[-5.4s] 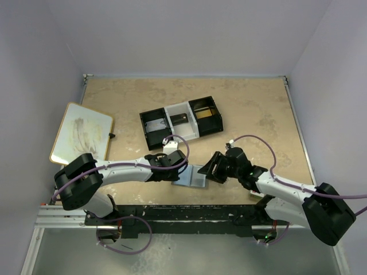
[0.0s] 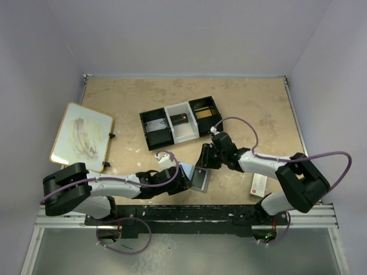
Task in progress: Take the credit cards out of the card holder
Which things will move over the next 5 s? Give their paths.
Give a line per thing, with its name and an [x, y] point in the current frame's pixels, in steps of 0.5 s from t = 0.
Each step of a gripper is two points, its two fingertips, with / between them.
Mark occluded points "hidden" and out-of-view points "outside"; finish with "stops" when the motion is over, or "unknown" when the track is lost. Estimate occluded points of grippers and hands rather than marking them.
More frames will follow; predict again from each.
grey-blue folding card holder: [194, 177] [193, 178] [193, 179] [197, 178] [199, 177] [198, 177] [200, 178] [204, 180] [206, 181] stops
black credit card: [199, 178] [195, 182] [191, 186] [192, 182] [195, 181] [195, 181] [196, 182] [197, 182] stops
robot's left gripper: [183, 187]/[192, 184] [174, 179]/[186, 174] [183, 171]/[195, 168] [198, 162]/[210, 162] [184, 163]/[196, 162] [176, 177]/[187, 175] [183, 181]/[190, 180] [189, 177]/[193, 177] [181, 169]/[187, 168] [181, 178]/[187, 177] [191, 177]/[193, 176]
robot's right gripper: [196, 166]/[202, 166] [196, 178]/[202, 180] [197, 183]/[202, 185] [202, 186]/[207, 188] [204, 177]/[208, 179] [198, 175]/[201, 176] [200, 180]/[203, 181] [201, 180]/[203, 182] [201, 169]/[204, 171] [201, 176]/[204, 177] [203, 179]/[205, 181]

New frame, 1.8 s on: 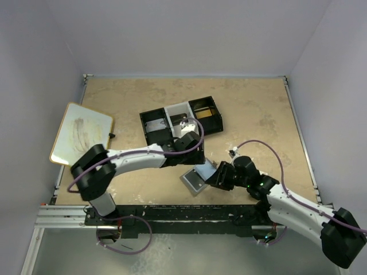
grey-blue folding card holder: [199, 177] [198, 178] [199, 176] [202, 180] [206, 180] [206, 181] [206, 183] [207, 185] [205, 184] stops
robot's left gripper: [192, 160]/[205, 160] [173, 175]/[185, 172] [180, 183]/[190, 181] [186, 180]/[190, 179] [183, 170]/[188, 169] [179, 176]/[185, 175] [186, 179]/[191, 178] [192, 172]/[193, 172] [183, 173]/[183, 173] [187, 171]/[190, 170] [185, 174]/[196, 172]
robot's right gripper: [206, 182]/[210, 184] [197, 172]/[201, 173] [199, 178]/[202, 179] [201, 180]/[203, 182] [201, 172]/[204, 174] [201, 174]/[204, 175] [202, 179]/[204, 180] [203, 178]/[206, 181] [202, 177]/[206, 180] [201, 174]/[204, 176] [202, 172]/[204, 173]

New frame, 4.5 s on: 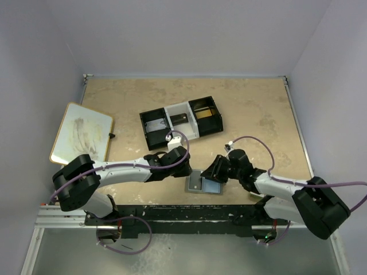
robot's left gripper: [187, 171]/[192, 171] [186, 174]/[196, 172] [189, 174]/[194, 174] [191, 179]/[192, 179] [191, 179]/[193, 179] [193, 177]/[194, 177] [195, 178]/[196, 178] [190, 179]/[191, 179] [190, 180]/[191, 180] [189, 180]/[190, 180] [189, 176]/[190, 176]

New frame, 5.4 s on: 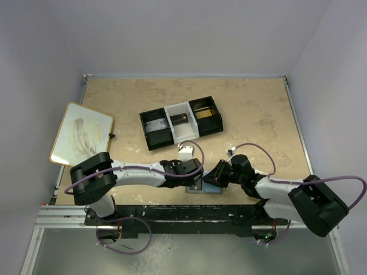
robot's right gripper: [202, 178]/[204, 180] [201, 178]/[201, 178] [201, 178]/[201, 178] [199, 179]/[201, 180] [198, 178]/[198, 178] [198, 177]/[198, 178] [199, 176]/[200, 177] [198, 175]/[199, 176] [196, 174]/[197, 174] [198, 175]/[200, 176] [198, 176]/[199, 176]

